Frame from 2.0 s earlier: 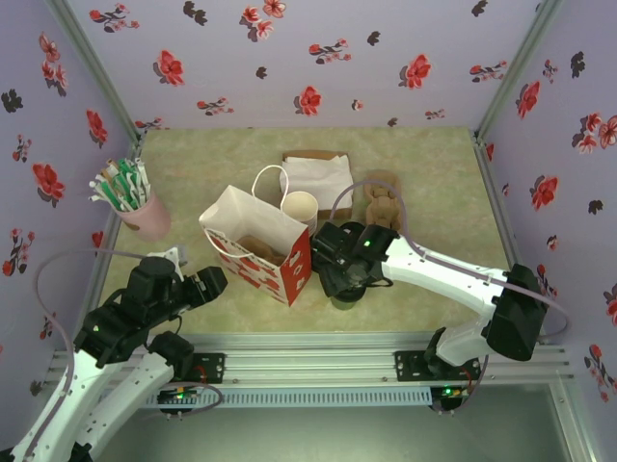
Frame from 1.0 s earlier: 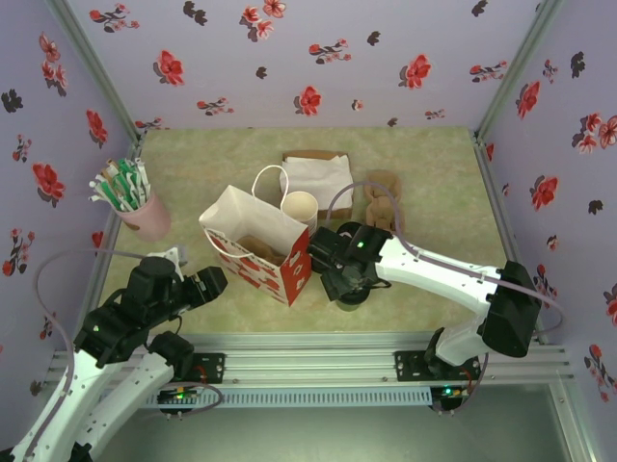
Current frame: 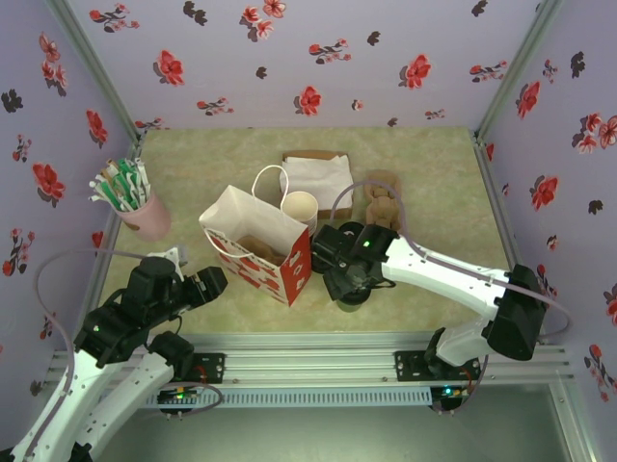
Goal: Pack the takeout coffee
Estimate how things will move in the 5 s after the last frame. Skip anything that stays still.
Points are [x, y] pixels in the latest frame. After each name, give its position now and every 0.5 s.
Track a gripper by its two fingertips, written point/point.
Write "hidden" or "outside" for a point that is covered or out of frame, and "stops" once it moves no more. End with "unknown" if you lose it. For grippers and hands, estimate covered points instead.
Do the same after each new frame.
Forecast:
green coffee cup with black lid: [351, 294] [351, 294] [352, 294] [352, 295] [357, 274] [345, 244] [312, 220] [286, 222] [278, 233] [276, 240] [274, 248]
robot's left gripper: [203, 284]/[224, 274] [203, 284]/[224, 274] [203, 284]/[224, 274] [194, 280]/[216, 270] [165, 254]/[188, 246] [153, 229]/[178, 218] [177, 214]/[198, 204] [194, 221]/[213, 211] [197, 225]/[216, 216] [177, 230]/[197, 218] [165, 268]/[179, 257]
robot's right gripper: [339, 287]/[368, 276] [338, 288]/[366, 277] [338, 289]/[366, 278] [343, 288]/[367, 279] [356, 270]/[381, 261] [356, 242]/[382, 230] [316, 218]/[341, 204] [286, 219]/[310, 204] [273, 238]/[296, 221] [268, 248]/[288, 231] [267, 252]/[287, 234]

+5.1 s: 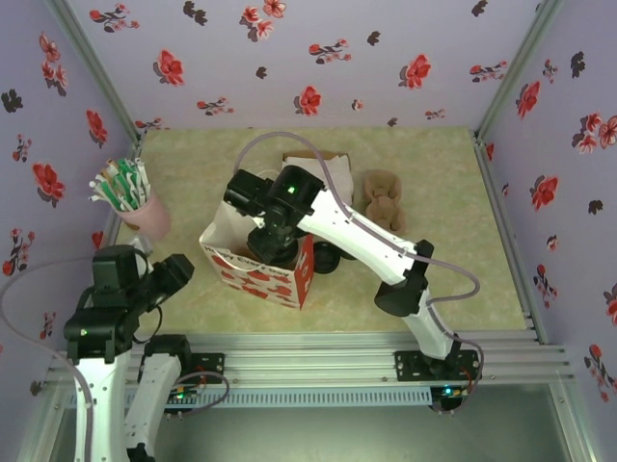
green coffee cup with black lid: [274, 249] [274, 253] [276, 256] [278, 257] [280, 259] stops
robot's left gripper: [175, 273]/[187, 262] [207, 270]/[217, 261] [206, 260]/[217, 250] [181, 242]/[197, 232] [184, 226]/[202, 217] [187, 215]/[204, 207] [189, 218]/[205, 209] [191, 218]/[207, 210] [193, 222]/[209, 214] [201, 224]/[218, 216] [205, 223]/[222, 216]
robot's right gripper: [267, 253]/[286, 235] [269, 262]/[288, 244] [275, 263]/[293, 245] [277, 262]/[295, 244] [280, 270]/[297, 251] stops

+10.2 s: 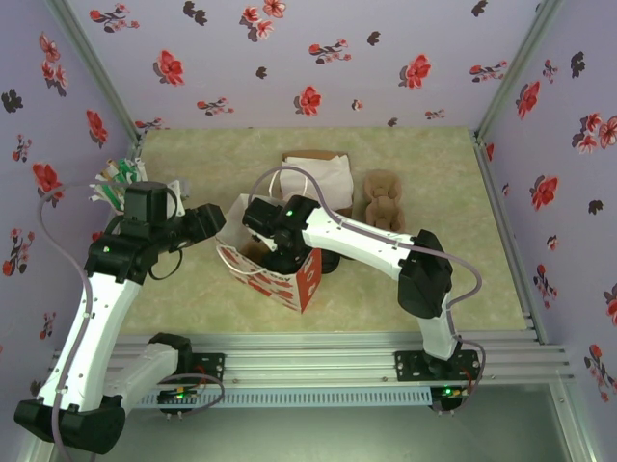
green coffee cup with black lid: [286, 266] [288, 267] [290, 268] [292, 274] [295, 283] [298, 284] [298, 284] [296, 287] [290, 294] [288, 289] [286, 284]
red and white paper bag: [269, 254] [271, 255] [274, 255] [278, 261] [284, 270] [285, 270] [284, 270] [282, 271] [274, 274] [277, 268] [280, 263]
brown pulp cup carrier: [269, 263] [270, 263] [271, 264] [275, 271] [281, 281] [283, 282] [283, 282] [282, 282] [276, 282] [278, 275] [280, 269]
robot's left gripper: [205, 223]/[222, 216] [205, 223]/[222, 216] [205, 223]/[222, 215] [206, 222]/[223, 214] [206, 220]/[224, 212] [204, 224]/[222, 217] [203, 259]/[216, 253] [225, 275]/[236, 269] [230, 270]/[240, 264] [234, 254]/[245, 248] [234, 240]/[248, 233]
robot's right gripper: [277, 277]/[299, 256] [276, 279]/[302, 255] [274, 276]/[301, 252] [271, 267]/[300, 242] [271, 258]/[302, 234] [271, 259]/[302, 235] [270, 256]/[301, 233] [264, 248]/[297, 225] [271, 232]/[307, 210] [299, 243]/[334, 222] [316, 261]/[347, 241]

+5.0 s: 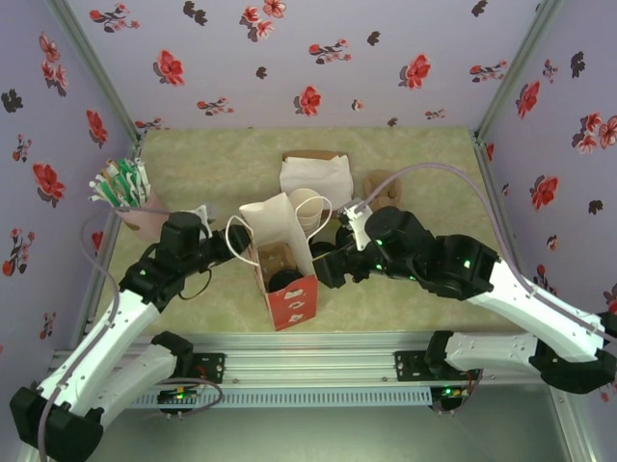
white wrapped straw: [143, 191] [143, 191] [143, 191] hidden hidden [143, 191] [143, 191] [143, 191] [143, 191] [140, 187] [138, 179]
robot's left gripper: [234, 240]/[248, 233] [211, 243]/[232, 233] [186, 241]/[219, 228] [169, 199]/[208, 185] [125, 178]/[158, 163] [117, 175]/[136, 167] [127, 183]/[139, 179] [123, 187]/[135, 183] [126, 187]/[133, 185] [128, 186]/[129, 186] [117, 173]/[117, 173]
robot's right gripper: [317, 261]/[347, 241] [334, 257]/[366, 239] [335, 251]/[368, 234] [331, 197]/[366, 191] [332, 163]/[355, 167] [335, 182]/[352, 187] [333, 182]/[350, 186] [328, 179]/[345, 183] [325, 177]/[340, 182] [325, 177]/[340, 182] [320, 178]/[337, 183]

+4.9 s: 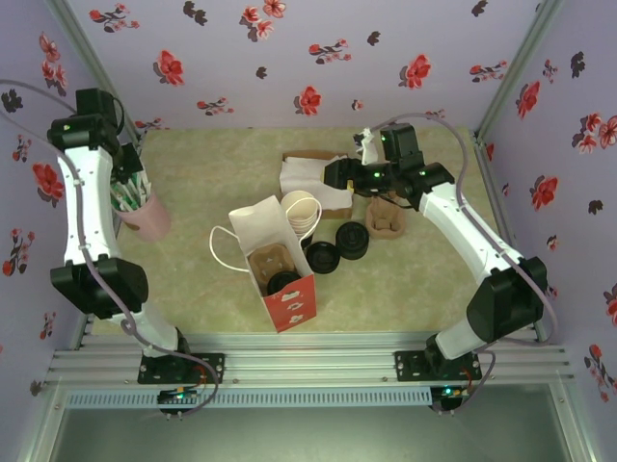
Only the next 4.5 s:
white wrapped straw: [138, 183] [140, 164] [143, 144] [188, 162] [225, 190] [241, 213] [263, 229] [255, 248] [251, 251] [251, 251]
robot's left gripper: [119, 176]/[119, 176] [107, 155]/[107, 155] [102, 138]/[102, 138] [165, 160]/[165, 160] [195, 182]/[195, 182] [214, 202]/[214, 202] [256, 211]/[256, 211] [262, 215]/[270, 216] [244, 204]/[280, 210] [227, 160]/[261, 152]
robot's right gripper: [322, 178]/[338, 183] [320, 172]/[343, 178] [341, 166]/[369, 171] [365, 182]/[396, 188] [367, 192]/[398, 199] [365, 193]/[396, 200] [362, 196]/[392, 202] [357, 199]/[388, 205] [362, 199]/[393, 206] [358, 171]/[393, 181]

